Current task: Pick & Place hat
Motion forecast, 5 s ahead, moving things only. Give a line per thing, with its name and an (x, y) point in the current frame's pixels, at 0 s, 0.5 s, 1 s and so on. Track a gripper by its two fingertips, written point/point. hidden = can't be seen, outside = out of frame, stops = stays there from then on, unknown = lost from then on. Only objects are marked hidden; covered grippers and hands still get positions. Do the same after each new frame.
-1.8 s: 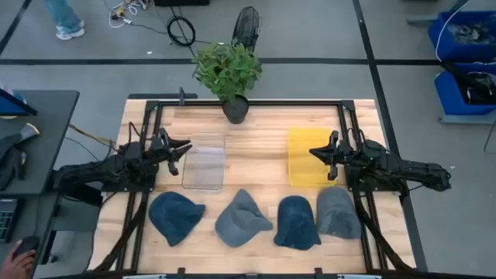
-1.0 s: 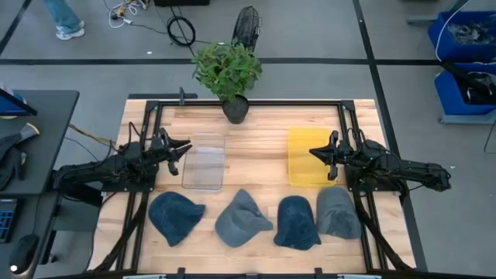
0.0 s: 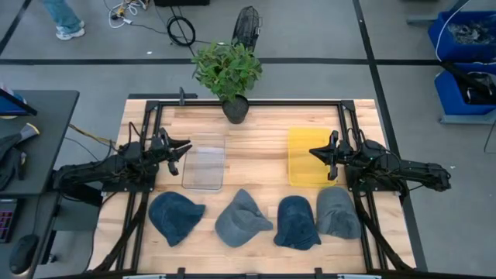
robot's left gripper: (191, 142)/(192, 146) (191, 142)/(192, 146) (191, 142)/(192, 146) (191, 142)/(192, 146) (191, 142)/(192, 146) (190, 141)/(191, 145) (180, 140)/(179, 143) (186, 132)/(187, 142) (200, 136)/(200, 145) stops
robot's right gripper: (309, 151)/(309, 150) (309, 151)/(309, 150) (309, 151)/(309, 150) (309, 151)/(309, 150) (309, 151)/(309, 150) (309, 151)/(309, 150) (311, 144)/(311, 144) (320, 144)/(319, 139) (326, 154)/(323, 144) (302, 191)/(297, 181) (300, 218)/(297, 209)

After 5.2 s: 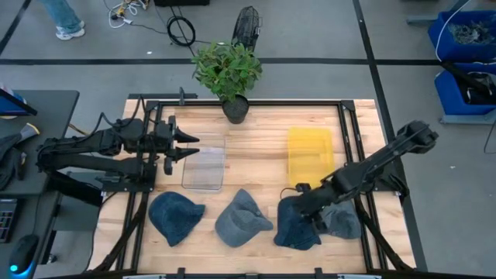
dark blue cap: (296, 223) (294, 225) (293, 231) (303, 177) (314, 156) (313, 154) (305, 160) stops
robot's left gripper: (200, 140)/(200, 149) (200, 141)/(200, 150) (200, 141)/(200, 150) (200, 141)/(200, 150) (200, 140)/(200, 150) (200, 141)/(200, 150) (200, 141)/(200, 150) (199, 144)/(200, 152) (198, 145)/(197, 153) (201, 174)/(201, 183) (175, 205)/(180, 212)
robot's right gripper: (299, 223)/(296, 214) (295, 219)/(294, 213) (290, 223)/(290, 222) (305, 175)/(305, 175) (318, 144)/(318, 144) (303, 153)/(303, 153) (303, 156)/(303, 152) (303, 157)/(303, 150) (292, 153)/(292, 147) (285, 153)/(285, 146) (284, 153)/(285, 146)

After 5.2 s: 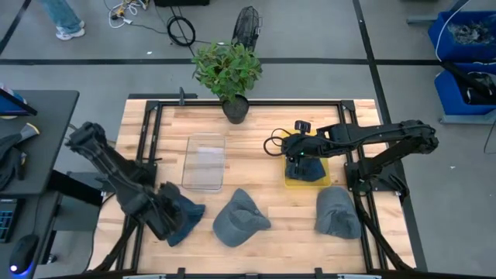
dark blue cap: (174, 218) (174, 215) (174, 213) (178, 220) (184, 214) (199, 187) (222, 161) (235, 159) (239, 159) (253, 157) (294, 154)
robot's left gripper: (169, 207)/(175, 213) (164, 217)/(171, 221) (164, 215)/(169, 217) (167, 222)/(167, 223) (173, 213)/(173, 213) (186, 188)/(186, 188) (210, 163)/(211, 163) (229, 160)/(229, 160) (229, 160)/(229, 160) (229, 156)/(231, 161) (229, 156)/(230, 160)
robot's right gripper: (284, 153)/(285, 146) (282, 152)/(283, 146) (280, 152)/(281, 146) (280, 152)/(281, 146) (274, 157)/(275, 149) (263, 171)/(260, 160) (240, 170)/(238, 158) (230, 160)/(229, 148) (235, 156)/(235, 153) (252, 149)/(252, 147) (298, 143)/(298, 142)

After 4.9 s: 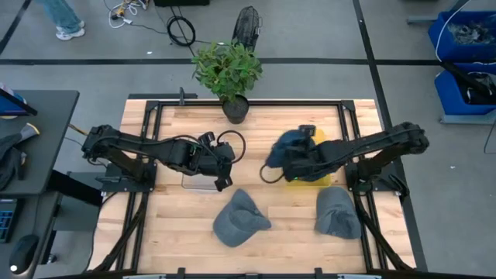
dark blue cap: (291, 153) (303, 160) (305, 163) stops
grey cap: (239, 219) (239, 219) (239, 219) (239, 219) (239, 219) (239, 219) (239, 219) (239, 219) (239, 206) (233, 184) (206, 160)
robot's left gripper: (229, 155)/(230, 160) (229, 156)/(230, 160) (229, 156)/(231, 160) (229, 156)/(231, 160) (230, 167)/(231, 171) (244, 197)/(242, 203) (256, 210)/(253, 221) (252, 213)/(251, 222) (254, 212)/(254, 212) (235, 168)/(235, 169) (211, 150)/(211, 151)
robot's right gripper: (292, 143)/(292, 142) (307, 150)/(307, 149) (306, 156)/(306, 154) (308, 158)/(308, 154) (299, 156)/(301, 148) (293, 155)/(295, 147) (290, 154)/(292, 147) stops

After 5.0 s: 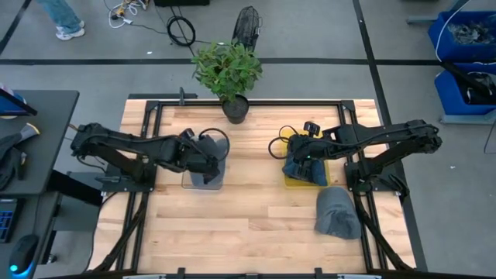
grey cap: (338, 213) (338, 213) (338, 213) (338, 213) (338, 213) (338, 213) (338, 213) (338, 213) (338, 214) (334, 219) (314, 227)
robot's left gripper: (211, 150)/(211, 151) (207, 157)/(208, 158) (205, 153)/(205, 153) (212, 160)/(212, 161) (209, 164)/(209, 165) (205, 157)/(209, 162) (214, 163)/(216, 168) (215, 160)/(217, 165) (215, 157)/(218, 161) stops
robot's right gripper: (289, 154)/(291, 147) (289, 154)/(291, 147) (289, 154)/(291, 147) (289, 154)/(291, 147) (289, 154)/(291, 147) (289, 154)/(290, 147) (299, 168)/(300, 161) (329, 193)/(330, 186) (344, 212)/(347, 202) (342, 217)/(343, 215) (324, 228)/(324, 228)

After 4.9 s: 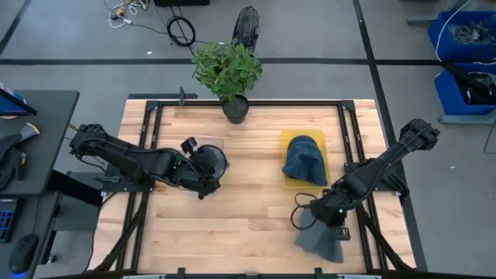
grey cap: (321, 232) (288, 206) (279, 186) (273, 176) (273, 180) (270, 177) (250, 157) (250, 153) (225, 149) (216, 162) (216, 159)
robot's left gripper: (215, 156)/(218, 161) (238, 169)/(240, 174) (244, 174)/(244, 180) (248, 178)/(246, 186) (256, 173)/(253, 181) (252, 165)/(252, 166) (233, 157)/(233, 157) (230, 150)/(231, 150) (204, 143)/(204, 143) (195, 166)/(195, 167) (198, 155)/(198, 156)
robot's right gripper: (330, 228)/(330, 227) (286, 191)/(286, 191) (277, 166)/(277, 166) (274, 167)/(274, 167) (273, 173)/(272, 173) (270, 169)/(269, 168) (281, 141)/(280, 138) (285, 142)/(284, 139) (285, 145)/(284, 141) (285, 146)/(284, 142) (283, 150)/(282, 147)

